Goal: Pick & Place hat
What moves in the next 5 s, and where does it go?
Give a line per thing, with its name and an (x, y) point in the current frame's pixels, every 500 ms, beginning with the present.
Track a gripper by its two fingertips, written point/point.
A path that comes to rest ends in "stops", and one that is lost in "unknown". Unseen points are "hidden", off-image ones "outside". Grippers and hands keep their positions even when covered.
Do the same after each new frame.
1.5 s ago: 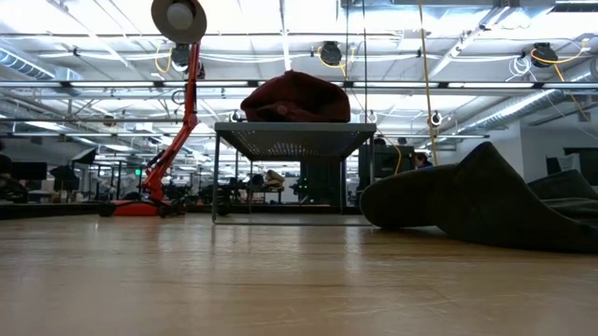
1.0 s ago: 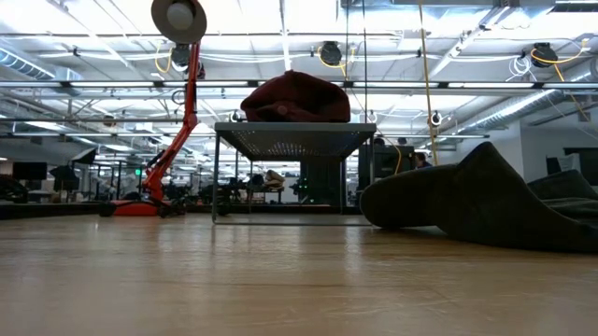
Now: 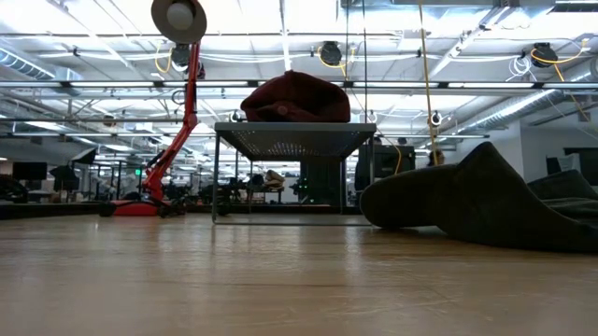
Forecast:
maroon cap: hidden hidden hidden hidden hidden (329, 0) (293, 0) (294, 8) (306, 18) (310, 29) (308, 43)
robot's right gripper: outside outside outside outside outside outside outside outside outside outside (303, 6)/(303, 3)

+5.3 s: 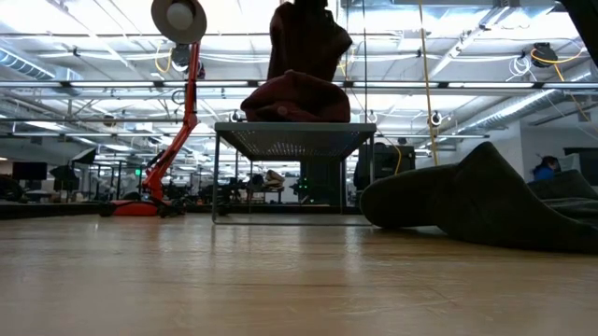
maroon cap: (306, 51) (312, 61) (310, 70) (305, 69) (300, 68) (295, 67) (315, 63) (312, 67) (303, 74) (300, 80) (294, 86)
robot's right gripper: (299, 16)/(299, 12) (303, 23)/(303, 21) (302, 44)/(302, 41) (310, 32)/(311, 29) (294, 36)/(296, 34) (300, 32)/(303, 32) (317, 26)/(320, 26) (310, 39)/(313, 38) (302, 35)/(305, 34) (292, 46)/(296, 45) (287, 87)/(293, 85)

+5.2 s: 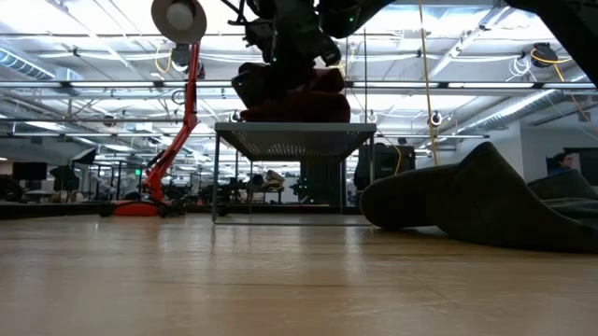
dark green cap: (493, 203) (493, 203) (493, 203) (493, 203) (493, 203) (493, 203) (493, 203) (493, 203) (495, 204) (501, 190) (509, 90)
robot's right gripper: (286, 89)/(294, 85) (278, 80)/(294, 70) (272, 37)/(292, 27) outside (364, 19)/(364, 19) (445, 29)/(448, 41) (470, 61)/(477, 73) (492, 143)/(500, 153) (489, 176)/(500, 190) (508, 184)/(509, 185) (527, 51)/(528, 51)

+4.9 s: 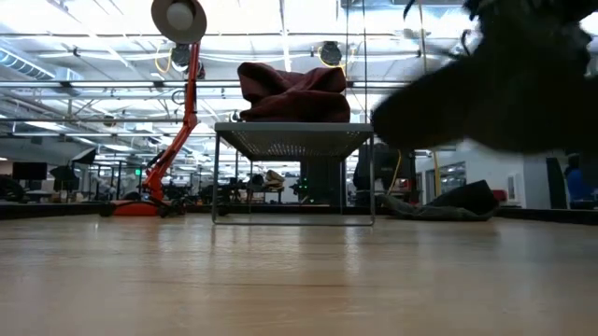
dark green cap: (500, 105) (543, 30) hidden hidden hidden hidden hidden hidden hidden hidden hidden
robot's right gripper: (524, 92)/(524, 92) outside outside outside outside outside outside outside outside outside outside

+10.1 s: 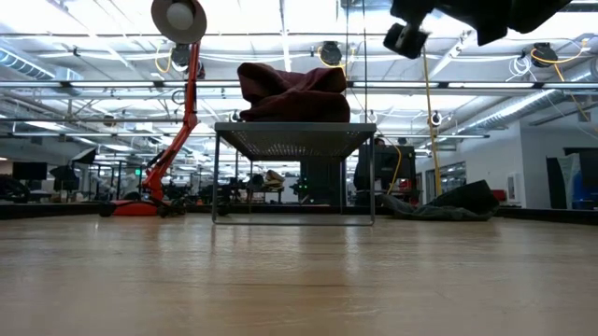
dark green cap: hidden hidden hidden hidden hidden (374, 0) (353, 3) (332, 6) (314, 17) (302, 40) (289, 63)

